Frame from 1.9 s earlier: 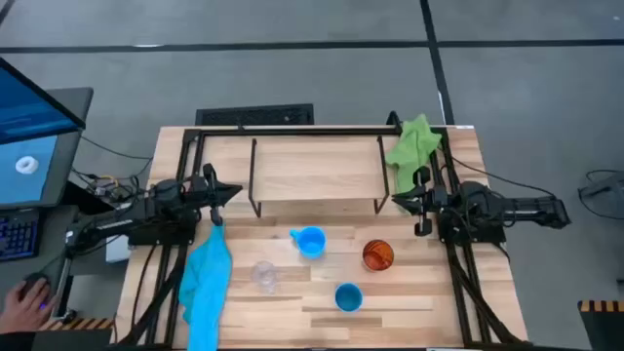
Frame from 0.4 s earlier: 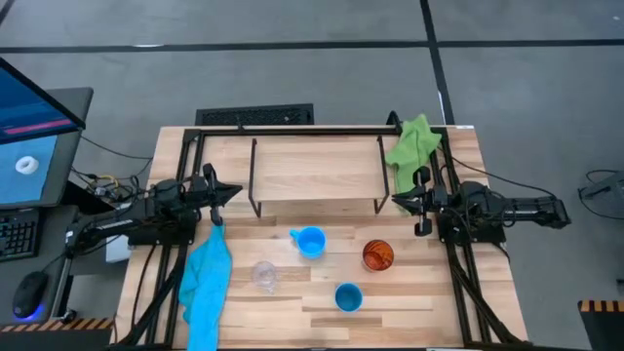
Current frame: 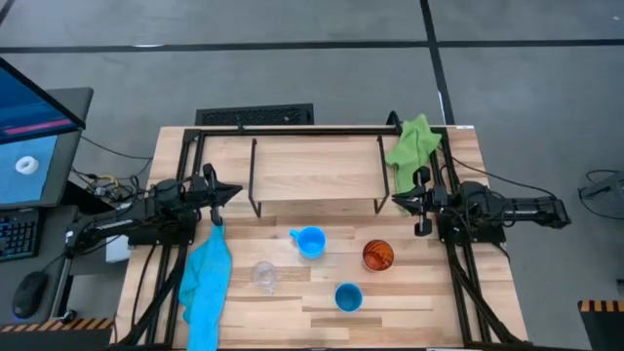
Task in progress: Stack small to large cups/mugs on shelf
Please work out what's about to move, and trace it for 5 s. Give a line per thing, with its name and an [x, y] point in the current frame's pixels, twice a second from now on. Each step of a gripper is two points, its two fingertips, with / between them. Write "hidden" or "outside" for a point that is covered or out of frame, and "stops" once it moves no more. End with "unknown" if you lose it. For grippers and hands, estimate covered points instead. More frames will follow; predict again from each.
robot's left gripper: [242, 188]/[242, 188] [242, 188]/[242, 188] [242, 187]/[242, 187] [241, 185]/[241, 185] [241, 185]/[241, 185] [240, 181]/[240, 184] [225, 171]/[221, 176] [232, 155]/[229, 162] [258, 157]/[257, 164] [265, 165]/[264, 172] [264, 166]/[263, 174]
robot's right gripper: [391, 199]/[391, 196] [391, 199]/[391, 196] [391, 199]/[391, 195] [396, 192]/[395, 189] [398, 181]/[398, 178] [401, 173]/[401, 169] [426, 153]/[426, 143] [423, 141]/[427, 129] [437, 160]/[439, 149] [419, 187]/[423, 176] [411, 194]/[417, 183]

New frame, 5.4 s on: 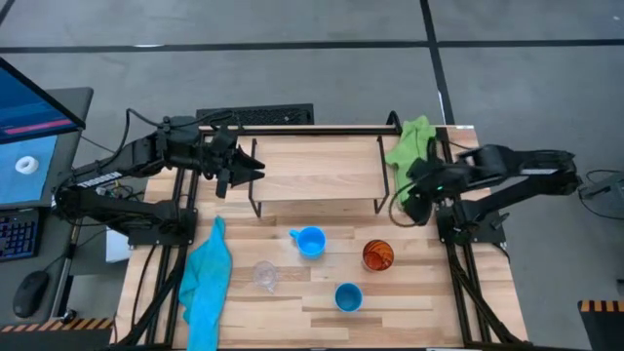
orange translucent cup: [377, 255] [377, 255] [377, 255] [377, 255] [378, 255] [378, 254] [377, 237] [363, 195] [365, 171] [367, 160] [368, 163]
robot's right gripper: [401, 205]/[407, 193] [394, 228]/[401, 215] [381, 244]/[388, 230] [379, 247]/[386, 234] [381, 246]/[383, 240] [383, 243]/[383, 243] [383, 224]/[383, 223] [368, 181]/[368, 181] [370, 152]/[370, 151] [373, 147]/[373, 146] [373, 148]/[374, 146]

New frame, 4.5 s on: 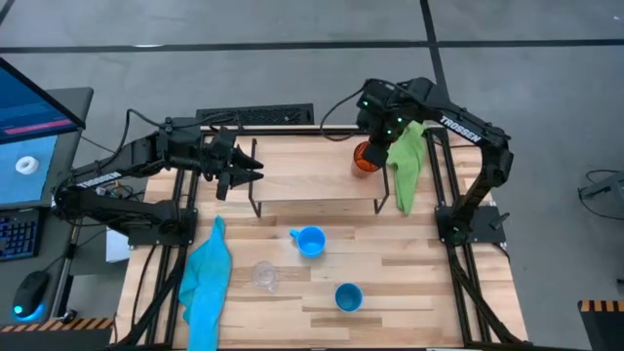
robot's left gripper: [262, 167]/[262, 175] [262, 166]/[262, 174] [262, 166]/[262, 174] [262, 166]/[262, 174] [262, 166]/[262, 174] [263, 164]/[262, 173] [246, 153]/[246, 162] [238, 155]/[238, 164] [237, 160]/[238, 169] [239, 170]/[240, 178] [238, 178]/[239, 184]
robot's right gripper: [373, 147]/[373, 146] [373, 148]/[374, 146] [373, 145]/[374, 142] [372, 145]/[373, 142] [369, 146]/[373, 138] [366, 133]/[371, 122] [408, 123]/[412, 112] [450, 133]/[453, 123] [436, 168]/[438, 160] [417, 189]/[415, 182] [395, 225]/[393, 217]

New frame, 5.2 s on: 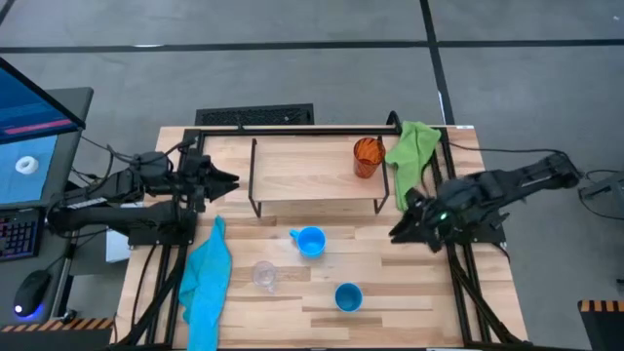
blue plastic tumbler: [348, 296] [348, 296] [348, 296] [348, 296] [348, 296] [348, 294] [346, 282] [348, 245] [382, 236] [420, 274] [425, 294]
robot's left gripper: [238, 178]/[238, 185] [239, 184]/[238, 191] [238, 190]/[236, 198] [236, 192]/[234, 200] [234, 190]/[231, 198] stops
robot's right gripper: [390, 243]/[388, 236] [370, 277]/[371, 268] [360, 285]/[363, 274] [350, 287]/[356, 273] [349, 286]/[353, 276] [352, 282]/[352, 281] [349, 274]/[349, 274] [355, 226]/[355, 226] [386, 203]/[386, 203] [423, 247]/[423, 247] [421, 265]/[421, 265]

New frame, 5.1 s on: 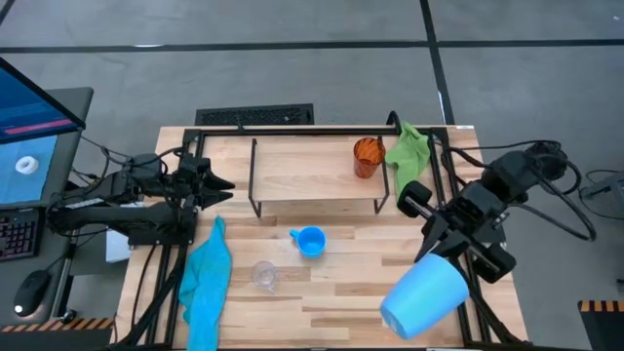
blue plastic tumbler: [424, 296] [378, 233] [336, 177] [329, 164] [331, 162] stops
robot's right gripper: [420, 263]/[420, 262] [386, 207]/[386, 207] [341, 155]/[341, 155] [331, 148]/[331, 148] [335, 148]/[335, 148] stops

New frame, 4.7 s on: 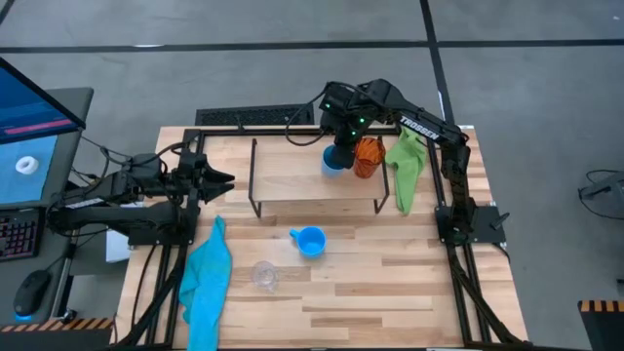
robot's right gripper: [338, 148]/[338, 148] [338, 149]/[338, 148] [338, 149]/[339, 147] [338, 150]/[338, 147] [338, 150]/[338, 147] [338, 149]/[339, 146] [338, 148]/[340, 144] [340, 145]/[341, 142] [340, 135]/[342, 131] [376, 132]/[378, 129] [388, 206]/[389, 201]

